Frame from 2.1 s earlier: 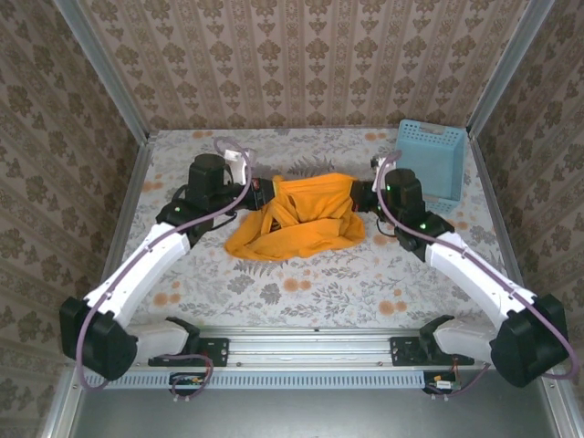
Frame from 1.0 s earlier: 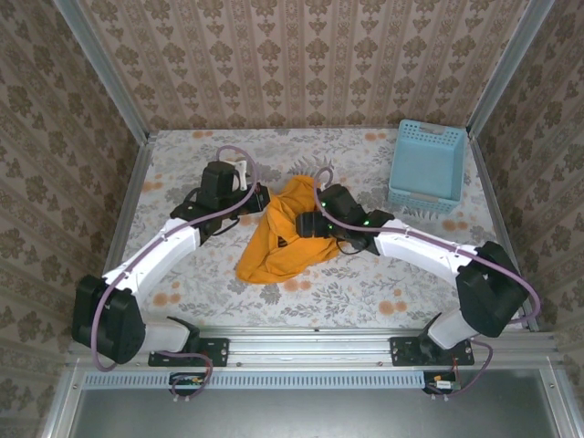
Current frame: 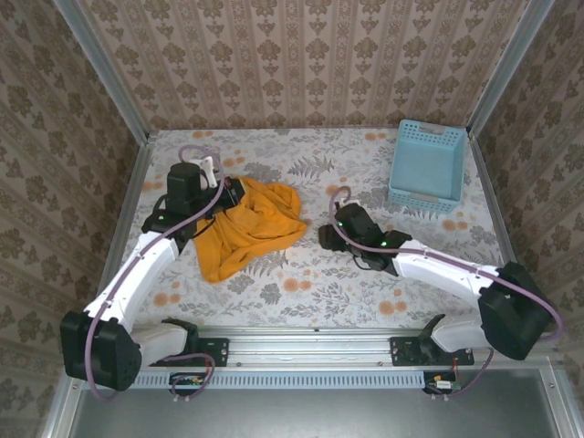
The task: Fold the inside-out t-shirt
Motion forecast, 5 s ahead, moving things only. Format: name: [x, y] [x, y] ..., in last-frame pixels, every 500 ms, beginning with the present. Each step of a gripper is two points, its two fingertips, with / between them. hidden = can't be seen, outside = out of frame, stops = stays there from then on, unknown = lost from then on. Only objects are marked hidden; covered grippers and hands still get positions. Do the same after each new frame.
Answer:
orange t-shirt: [246, 226] [249, 228] [269, 206] [288, 196] [289, 219] [274, 254] [276, 256] [275, 253] [274, 243] [292, 236] [301, 232]
robot's left gripper: [242, 185]/[243, 185] [244, 184]/[244, 184] [229, 163]/[229, 163] [238, 172]/[238, 172] [236, 159]/[237, 159] [249, 222]/[249, 222] [262, 231]/[262, 231] [263, 227]/[263, 227] [279, 157]/[280, 157] [312, 169]/[317, 170] [314, 221]/[333, 224]
robot's right gripper: [324, 232]/[344, 230] [278, 213]/[295, 210] [304, 185]/[305, 185] [329, 162]/[330, 162] [324, 168]/[325, 168] [335, 227]/[342, 226] [290, 225]/[307, 219] [305, 220]/[305, 220] [308, 222]/[308, 222] [336, 229]/[337, 229] [361, 236]/[361, 237]

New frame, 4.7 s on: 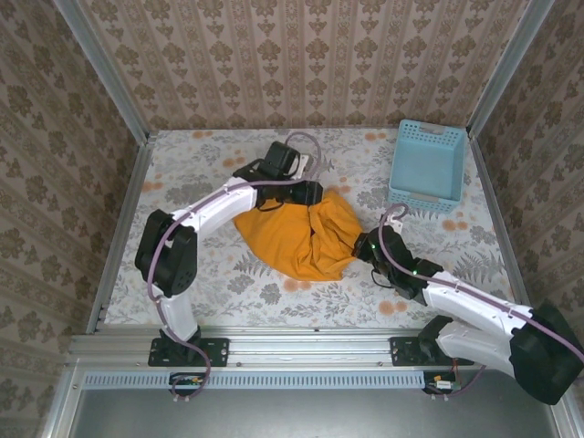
robot's left gripper: [305, 195]/[320, 196] [315, 227]/[330, 229] [311, 241]/[311, 241] [310, 236]/[310, 236] [311, 239]/[311, 239] [313, 244]/[313, 244] [315, 248]/[315, 248] [313, 248]/[315, 248] [313, 244]/[316, 245] [311, 240]/[318, 242] [313, 239]/[322, 242]
robot's right gripper: [359, 238]/[360, 238] [363, 236]/[364, 237] [375, 240]/[375, 240] [357, 227]/[369, 229] [332, 242]/[339, 243] [332, 223]/[339, 223] [330, 232]/[338, 232] [334, 232]/[334, 232] [345, 235]/[346, 235] [362, 246]/[363, 246] [354, 239]/[362, 240]

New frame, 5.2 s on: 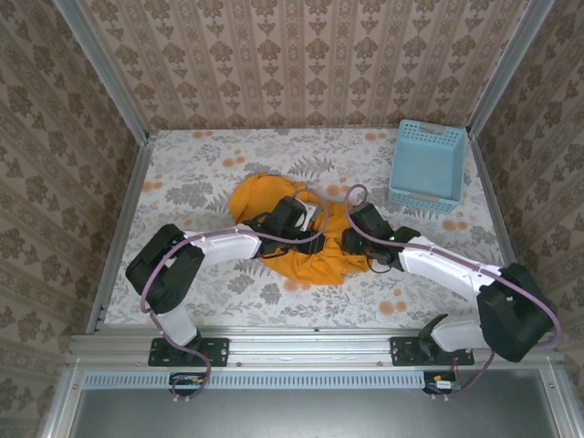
orange t-shirt: [299, 230] [299, 230] [301, 231] [303, 231] [305, 232] [304, 232] [304, 232] [304, 232] [307, 232] stops
robot's left gripper: [313, 239]/[322, 242] [313, 239]/[322, 242] [310, 239]/[321, 242] [311, 240]/[326, 244] [315, 240]/[331, 246] [315, 240]/[331, 246] [311, 238]/[329, 244] [309, 239]/[327, 245] [292, 234]/[311, 234] [288, 231]/[306, 229] [291, 234]/[310, 235]
robot's right gripper: [347, 239]/[357, 239] [342, 247]/[354, 247] [355, 239]/[356, 239] [376, 239]/[377, 239] [373, 223]/[380, 224] [366, 236]/[375, 237] [367, 244]/[370, 244] [365, 245]/[370, 245] [399, 249]/[400, 249] [405, 275]/[414, 281] [370, 250]/[385, 256]

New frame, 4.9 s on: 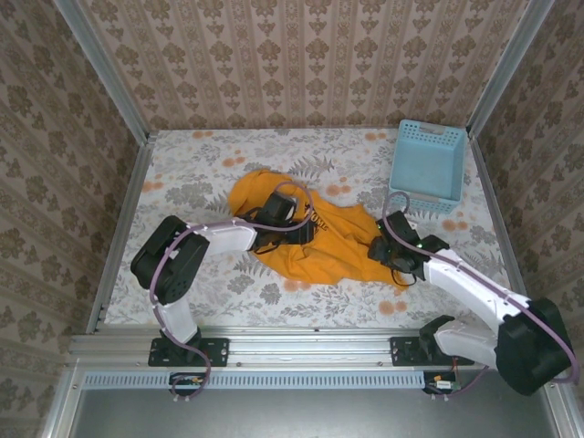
orange t-shirt: [311, 233] [311, 235] [310, 234] [310, 234] [309, 234] [309, 234] [309, 235] [307, 238] [302, 239] [299, 238] [280, 218]
robot's left gripper: [291, 233]/[309, 233] [289, 235]/[308, 235] [286, 233]/[305, 233] [286, 234]/[305, 234] [284, 233]/[304, 233] [280, 233]/[300, 233] [279, 234]/[299, 235] [268, 224]/[292, 225] [251, 193]/[276, 188] [271, 197]/[277, 196] [245, 170]/[246, 170]
robot's right gripper: [376, 250]/[393, 256] [356, 268]/[359, 268] [365, 257]/[372, 259] [365, 260]/[376, 262] [372, 260]/[372, 260] [391, 248]/[392, 248] [399, 229]/[400, 229] [377, 224]/[398, 226] [329, 238]/[354, 237] [330, 248]/[350, 249] [320, 207]/[332, 208]

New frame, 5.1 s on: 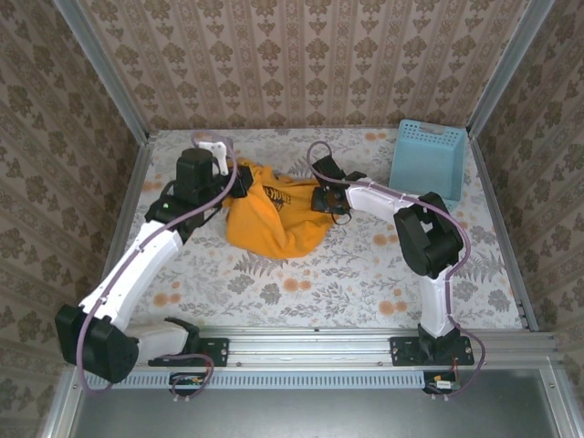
orange t-shirt: [276, 213] [277, 227] [278, 230] [276, 218] [279, 208] [292, 218] [298, 225] [287, 222] [276, 218] [276, 232] [274, 231]
robot's left gripper: [249, 173]/[251, 172] [227, 240]/[247, 236] [233, 236]/[248, 230] [232, 223]/[232, 223] [200, 181]/[200, 181] [254, 266]/[266, 264] [258, 226]/[280, 224] [269, 223]/[278, 223] [245, 205]/[246, 205] [253, 243]/[255, 243] [232, 250]/[244, 246]
robot's right gripper: [318, 205]/[332, 206] [296, 218]/[316, 216] [265, 226]/[284, 224] [275, 215]/[276, 215] [313, 141]/[313, 141] [358, 230]/[360, 230] [331, 212]/[348, 214] [321, 231]/[336, 233] [318, 206]/[327, 208] [286, 219]/[297, 218] [264, 232]/[275, 230]

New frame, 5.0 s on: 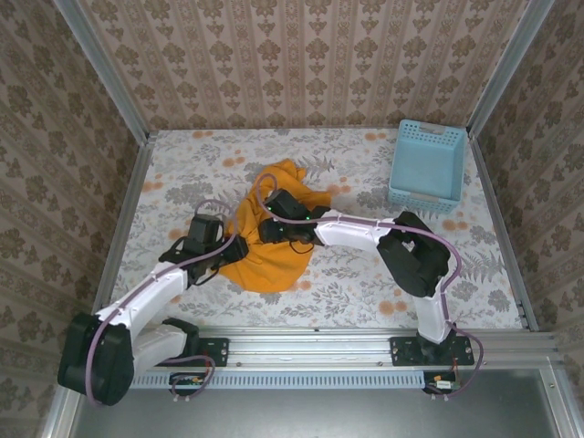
orange t-shirt: [274, 231] [272, 231] [272, 231] [283, 233] [294, 236] [294, 236] [294, 236] [294, 236] [294, 236] [295, 236] [300, 237]
robot's left gripper: [232, 250]/[244, 246] [232, 246]/[249, 242] [238, 234]/[246, 232] [275, 240]/[275, 240] [282, 240]/[287, 242] [280, 239]/[288, 241] [283, 239]/[289, 241] [285, 239]/[291, 240] [285, 241]/[292, 242] [262, 237]/[274, 237] [256, 243]/[268, 243]
robot's right gripper: [263, 232]/[275, 230] [263, 225]/[265, 225] [281, 227]/[282, 227] [336, 235]/[337, 235] [335, 206]/[337, 207] [313, 229]/[326, 226] [309, 237]/[324, 235] [309, 238]/[321, 239] [318, 233]/[319, 233] [349, 228]/[349, 228] [369, 223]/[370, 223]

